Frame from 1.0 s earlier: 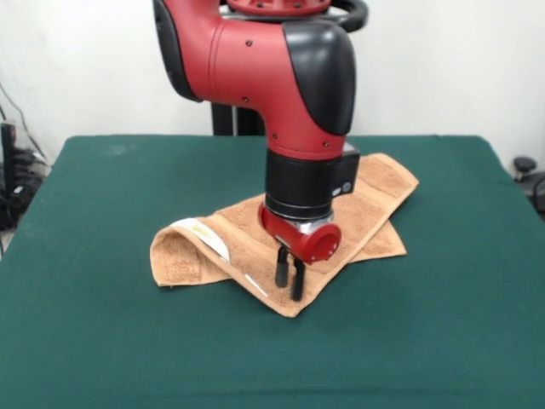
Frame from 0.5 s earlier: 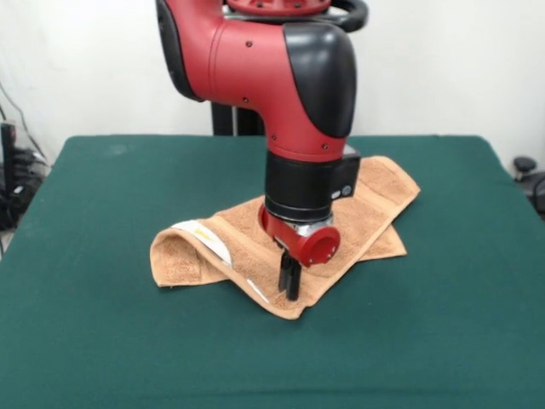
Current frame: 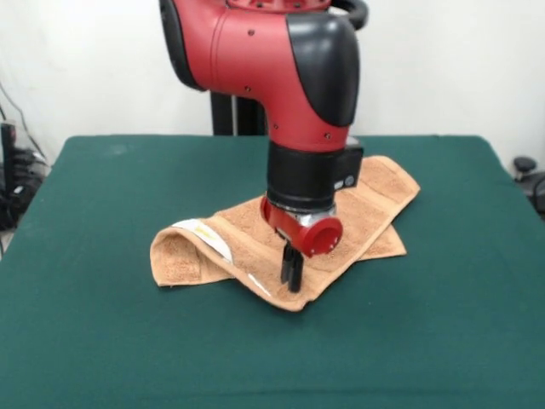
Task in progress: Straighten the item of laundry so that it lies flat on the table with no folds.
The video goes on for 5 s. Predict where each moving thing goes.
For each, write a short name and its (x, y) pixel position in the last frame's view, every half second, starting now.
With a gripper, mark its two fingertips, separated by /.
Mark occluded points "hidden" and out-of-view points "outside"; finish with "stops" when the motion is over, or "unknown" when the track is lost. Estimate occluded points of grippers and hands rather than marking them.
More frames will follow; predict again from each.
orange towel: (289, 234) (286, 227) (280, 223) (273, 213) (266, 193) (266, 188) (266, 198) stops
robot gripper: (285, 283)/(294, 291) (278, 225)/(287, 233) (247, 193)/(254, 199) (227, 163)/(234, 168) (220, 113)/(226, 118) (208, 104)/(215, 109) (201, 120)/(211, 126) (194, 114)/(215, 130) (184, 85)/(208, 105) (167, 38)/(192, 58) (161, 40)/(186, 56)

